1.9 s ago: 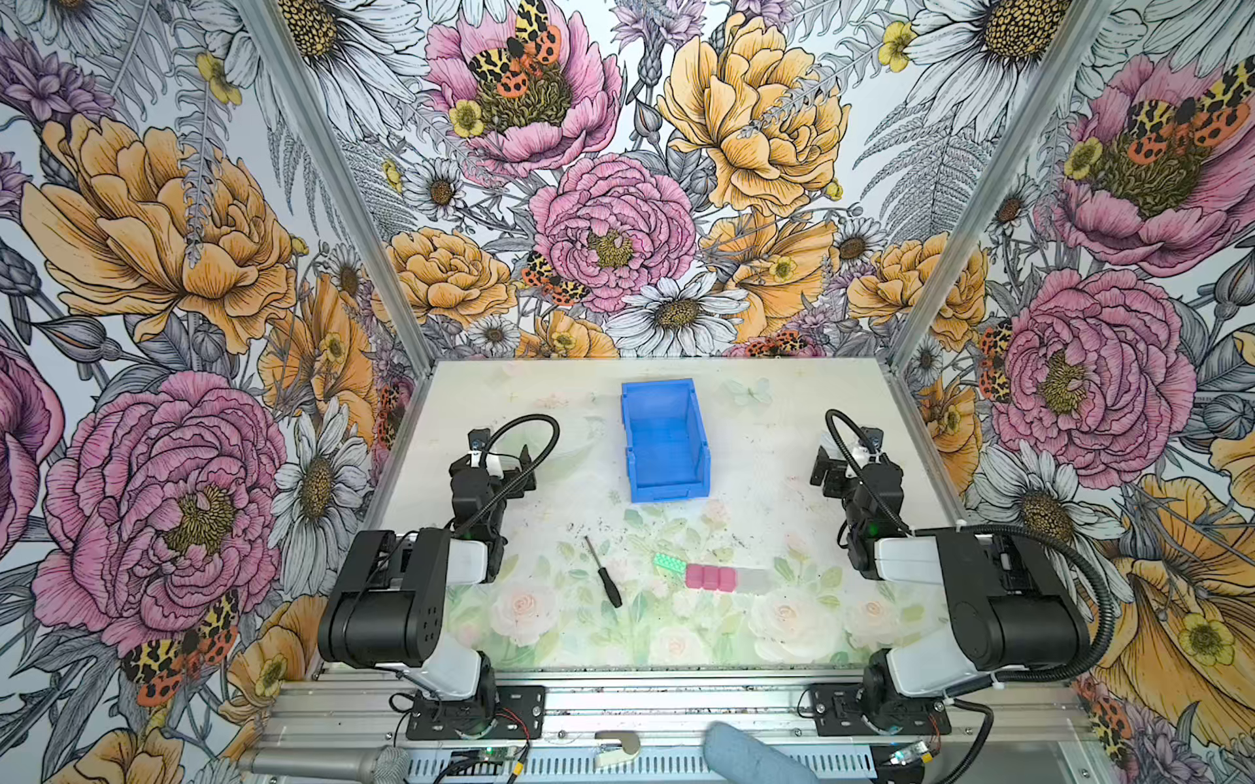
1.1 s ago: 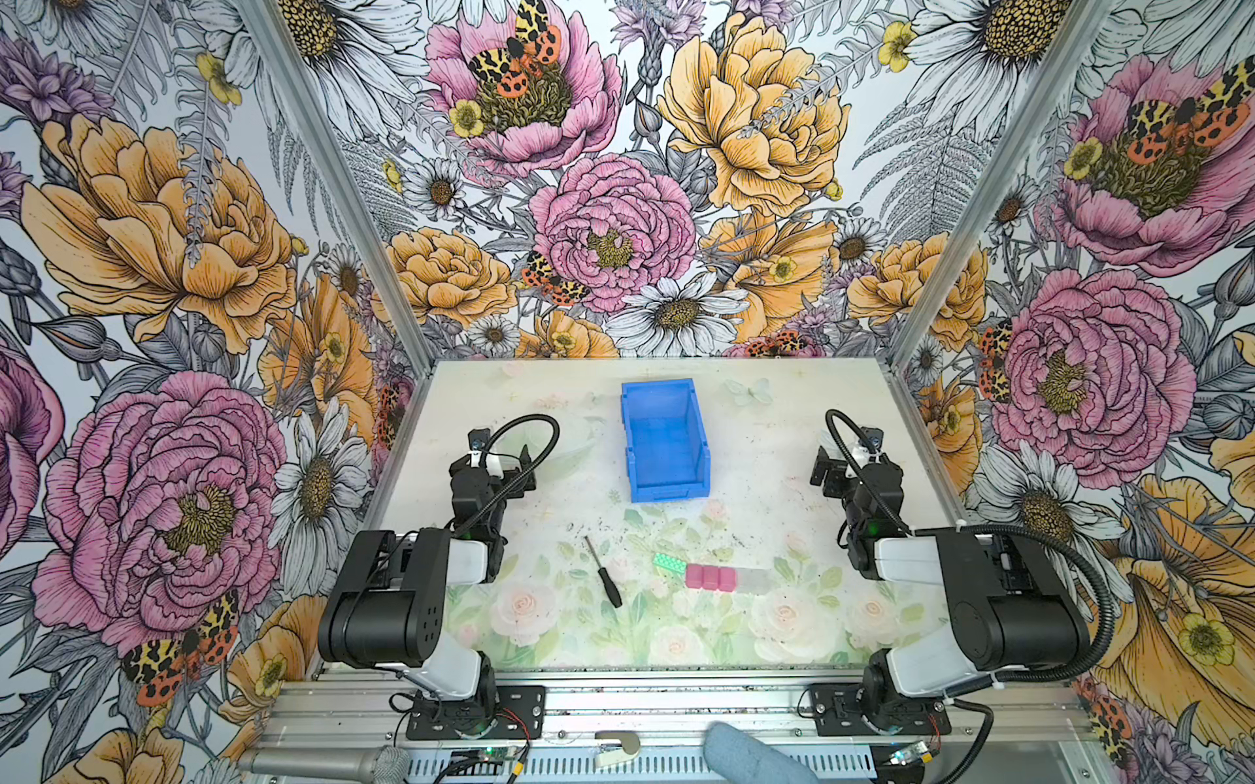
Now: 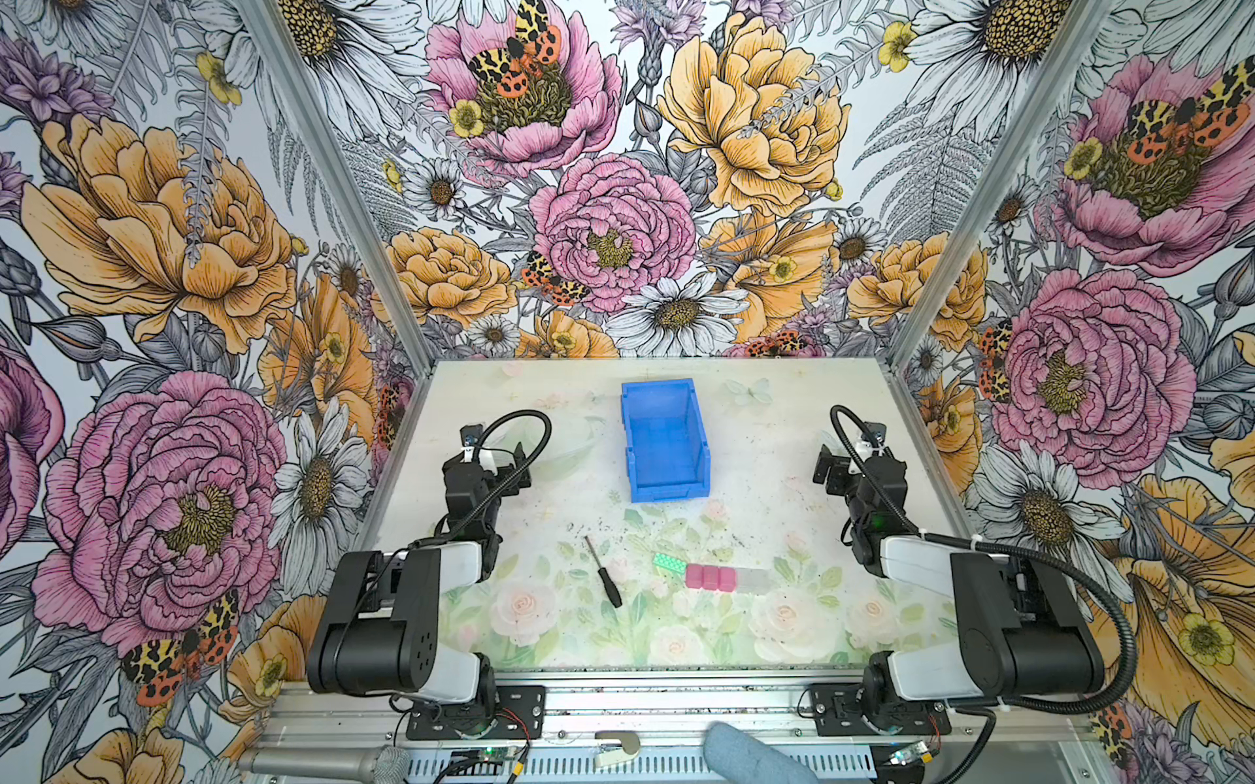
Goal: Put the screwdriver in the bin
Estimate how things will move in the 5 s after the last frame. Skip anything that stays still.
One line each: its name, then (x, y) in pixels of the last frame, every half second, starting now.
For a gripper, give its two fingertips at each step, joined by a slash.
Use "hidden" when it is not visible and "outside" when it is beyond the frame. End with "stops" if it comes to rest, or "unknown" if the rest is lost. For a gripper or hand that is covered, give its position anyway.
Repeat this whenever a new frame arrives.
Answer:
robot's left gripper: (472, 450)/(521, 445) (462, 449)/(511, 435) (478, 480)/(521, 456) (527, 501)/(570, 482) (537, 517)/(579, 498) (543, 540)/(580, 512) (530, 571)/(567, 536) (516, 576)/(551, 537) stops
robot's right gripper: (824, 448)/(875, 454) (801, 427)/(855, 428) (727, 457)/(780, 447) (656, 507)/(705, 486) (624, 539)/(670, 512) (603, 567)/(647, 538) (593, 578)/(635, 550) (599, 588)/(631, 566) (603, 588)/(622, 575) (610, 581)/(618, 576) (612, 580)/(619, 575)

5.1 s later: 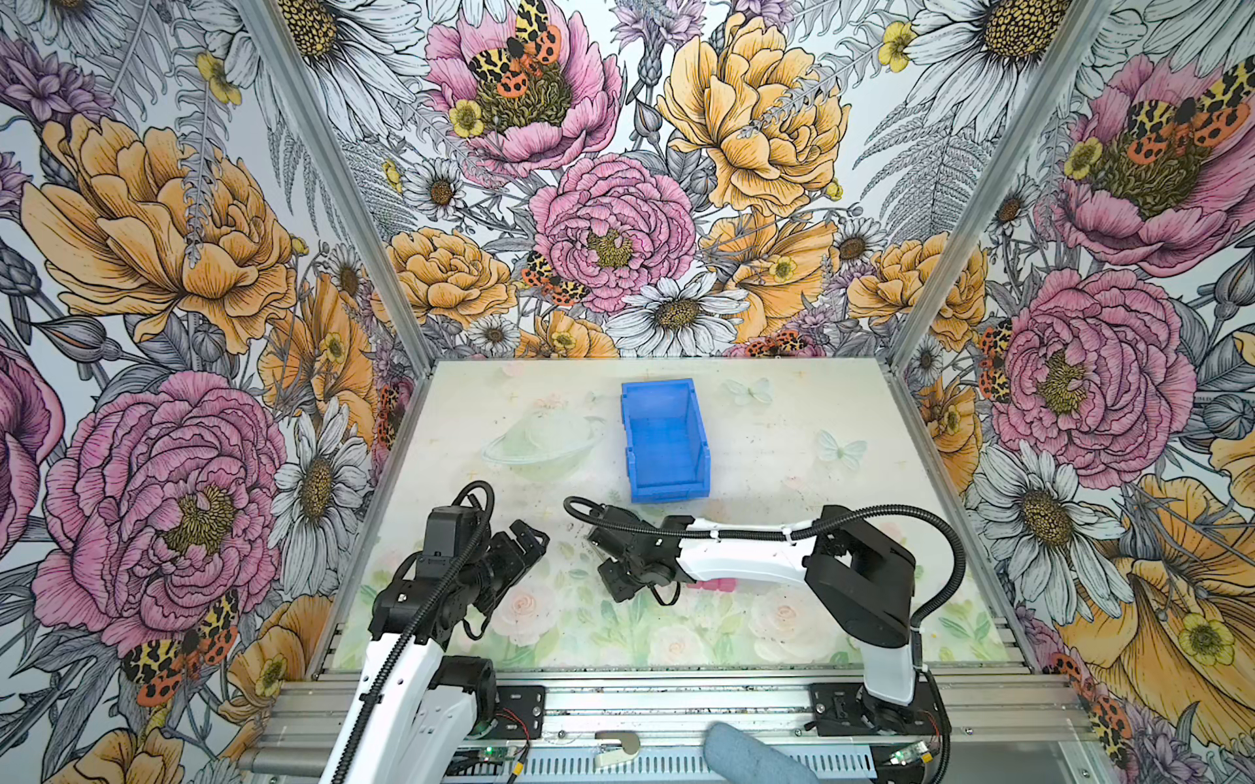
black-handled screwdriver: (604, 566) (625, 506) (678, 435) (678, 426) (674, 431) stops
robot's left gripper: (512, 578)/(547, 539) (525, 550)/(564, 518) (568, 491)/(606, 475) (603, 473)/(640, 469) (602, 472)/(639, 467) (590, 469)/(628, 464) (578, 471)/(617, 466) (563, 476)/(606, 474) (521, 463)/(571, 460) (477, 450)/(529, 444) (474, 454)/(524, 450)
robot's right gripper: (612, 578)/(619, 573) (628, 520)/(636, 517) (677, 449)/(686, 449) (671, 433)/(679, 433) (664, 439)/(672, 439) (655, 443)/(673, 443) (649, 440)/(672, 439) (661, 424)/(704, 421) (747, 423)/(803, 427) (855, 452)/(910, 470) (827, 450)/(878, 458)

